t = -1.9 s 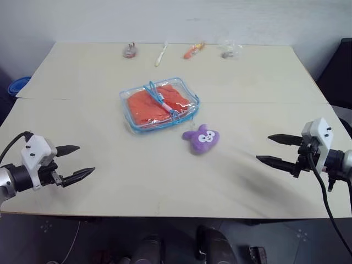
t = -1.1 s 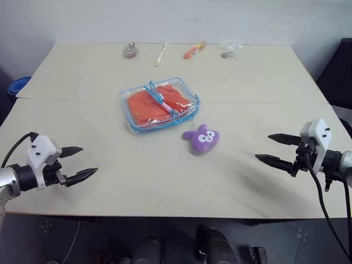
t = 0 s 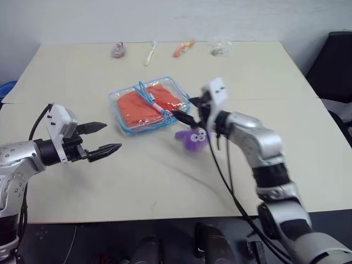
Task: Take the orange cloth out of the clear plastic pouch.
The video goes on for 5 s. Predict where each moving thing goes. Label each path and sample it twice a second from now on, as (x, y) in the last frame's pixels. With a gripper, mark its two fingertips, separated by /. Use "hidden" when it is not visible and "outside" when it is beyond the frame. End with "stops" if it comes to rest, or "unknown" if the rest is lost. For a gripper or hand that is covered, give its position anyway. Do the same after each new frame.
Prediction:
clear plastic pouch with blue trim: (150, 106) (141, 107) (139, 107) (149, 106) (155, 104) (156, 104) (158, 105) (158, 105) (165, 104) (167, 103) (162, 109)
orange cloth: (147, 105) (139, 106) (137, 107) (146, 105) (152, 103) (154, 103) (156, 104) (156, 104) (163, 103) (164, 102) (160, 108)
blue lanyard with pink band: (153, 103) (146, 103) (144, 103) (174, 98) (261, 126) (293, 151) (300, 147) (286, 151) (288, 154) stops
purple plush toy: (195, 138) (187, 139) (185, 139) (194, 137) (200, 137) (201, 137) (202, 138) (202, 138) (208, 138) stops
left gripper: (107, 125)/(122, 145) (106, 127)/(122, 147) (104, 123)/(120, 142) (128, 122)/(142, 144) (175, 117)/(184, 144) (197, 117)/(201, 147) (182, 120)/(186, 148) (180, 119)/(185, 148) (153, 107)/(158, 133) (147, 107)/(152, 128) (143, 124)/(144, 129)
right gripper: (188, 99)/(171, 112) (162, 106)/(152, 118) (153, 114)/(149, 118) (186, 89)/(183, 94) (274, 121)/(273, 124) (311, 156)/(310, 158) (315, 144)/(314, 148) (320, 143)/(298, 150) (250, 132)/(239, 160) (229, 129)/(221, 161) (229, 130)/(221, 162)

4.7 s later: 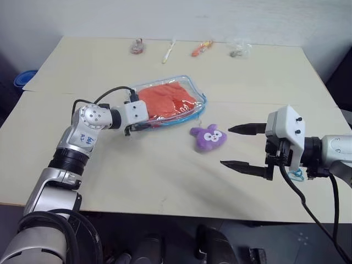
clear plastic pouch with blue trim: (167, 103) (159, 113) (152, 121) (151, 120) (147, 120) (145, 120) (146, 120) (145, 121) (143, 121) (141, 122) (138, 122)
orange cloth: (164, 101) (157, 112) (151, 120) (150, 118) (145, 118) (143, 119) (144, 119) (144, 119) (142, 120) (140, 120) (137, 121)
blue lanyard with pink band: (290, 155) (288, 154) (287, 153) (287, 153) (283, 151) (282, 150) (283, 151) (281, 150) (279, 149) (277, 148) (274, 147)
purple plush toy: (210, 138) (207, 140) (206, 142) (206, 142) (202, 142) (200, 141) (200, 141) (192, 147) (178, 157) (167, 164) (165, 166)
left gripper: (151, 118)/(153, 124) (137, 129)/(137, 133) (125, 136)/(125, 139) (124, 134)/(124, 136) (114, 134)/(113, 155) (116, 137)/(116, 165) (129, 137)/(129, 166) (135, 138)/(135, 167) (140, 138)/(139, 167) (144, 138)/(142, 167) (147, 152)/(142, 182)
right gripper: (228, 130)/(220, 162) (230, 131)/(222, 162) (232, 131)/(224, 162) (232, 129)/(225, 159) (225, 133)/(216, 160) (215, 136)/(206, 157) (206, 138)/(198, 151) (196, 146)/(190, 156) (180, 155)/(172, 167) (168, 160)/(155, 176) (178, 135)/(170, 157)

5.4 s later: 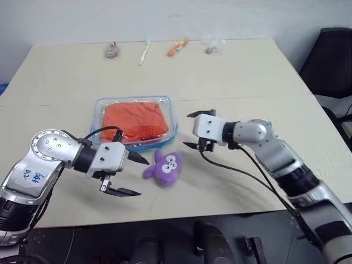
clear plastic pouch with blue trim: (135, 123) (137, 122) (139, 122) (140, 121) (141, 121) (145, 123) (154, 128) (155, 130) (156, 132) (157, 134) (162, 133)
orange cloth: (134, 122) (136, 121) (139, 120) (140, 119) (141, 120) (144, 122) (152, 127) (153, 129) (154, 131) (155, 132) (159, 132)
blue lanyard with pink band: (272, 146) (274, 146) (276, 147) (277, 147) (277, 147) (277, 147) (277, 147) (277, 147) (277, 147) (278, 148) (282, 150)
purple plush toy: (164, 168) (166, 168) (168, 167) (170, 167) (169, 166) (156, 164) (131, 166) (116, 163) (102, 159) (95, 160) (105, 162)
left gripper: (150, 164)/(141, 194) (159, 162)/(149, 190) (169, 160)/(157, 187) (178, 163)/(165, 184) (175, 169)/(168, 179) (160, 168)/(155, 174) (137, 167)/(131, 175) (119, 159)/(116, 172) (101, 152)/(101, 169) (97, 143)/(99, 167) (128, 125)/(126, 155)
right gripper: (186, 116)/(183, 142) (182, 123)/(179, 140) (177, 129)/(176, 138) (174, 133)/(174, 136) (174, 133)/(175, 136) (179, 133)/(180, 137) (189, 137)/(190, 142) (193, 136)/(194, 146) (197, 135)/(197, 150) (202, 133)/(199, 156) (214, 133)/(207, 162)

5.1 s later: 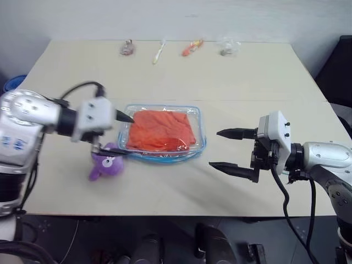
clear plastic pouch with blue trim: (163, 133) (166, 133) (167, 132) (169, 131) (171, 130) (173, 129) (172, 129) (169, 127) stops
orange cloth: (160, 132) (164, 131) (165, 130) (167, 129) (169, 130) (172, 129) (171, 129) (167, 127) stops
purple plush toy: (107, 163) (110, 162) (113, 163) (116, 164) (118, 164) (121, 163) stops
left gripper: (135, 122)/(131, 153) (141, 129)/(135, 155) (143, 136)/(140, 150) (145, 141)/(145, 145) (149, 138)/(149, 142) (152, 136)/(151, 140) stops
right gripper: (216, 133)/(208, 163) (221, 133)/(209, 161) (219, 139)/(208, 166) (214, 147)/(204, 170) (198, 158)/(196, 163) (182, 146)/(179, 152) (178, 147)/(175, 155) (173, 144)/(170, 152) (175, 142)/(171, 152) (173, 139)/(169, 151) (166, 136)/(163, 148)

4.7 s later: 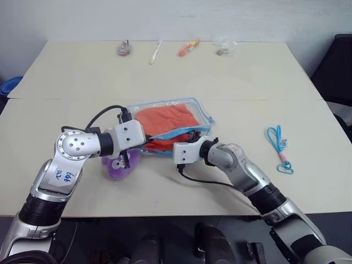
clear plastic pouch with blue trim: (169, 127) (166, 126) (169, 128) (177, 126) (184, 124) (191, 122) (187, 121) (184, 121) (185, 122) stops
orange cloth: (166, 127) (163, 126) (166, 129) (165, 138) (165, 147) (164, 153) (171, 154) (192, 146) (229, 128) (289, 101) (275, 124)
blue lanyard with pink band: (281, 150) (278, 148) (278, 148) (279, 149) (281, 150) (281, 150) (282, 150) (284, 151) (286, 152) (289, 151) (292, 152)
purple plush toy: (121, 163) (122, 162) (122, 162) (123, 160) (125, 157) (126, 154) (128, 151) (132, 149) stops
left gripper: (153, 137)/(153, 140) (153, 136)/(153, 139) (154, 135)/(153, 139) (156, 132)/(155, 135) (158, 128)/(157, 132) (159, 124)/(158, 128) (159, 124)/(157, 129) (155, 123)/(157, 130) (160, 119)/(162, 136) (182, 120)/(182, 144) (195, 121)/(194, 145)
right gripper: (171, 137)/(167, 150) (163, 135)/(160, 146) (167, 141)/(165, 146) (170, 148)/(168, 154) (173, 155)/(170, 162) (176, 160)/(172, 168) (183, 158)/(180, 166) (213, 143)/(209, 153) (256, 116)/(251, 126) (294, 92)/(289, 100) (278, 129)/(273, 134)

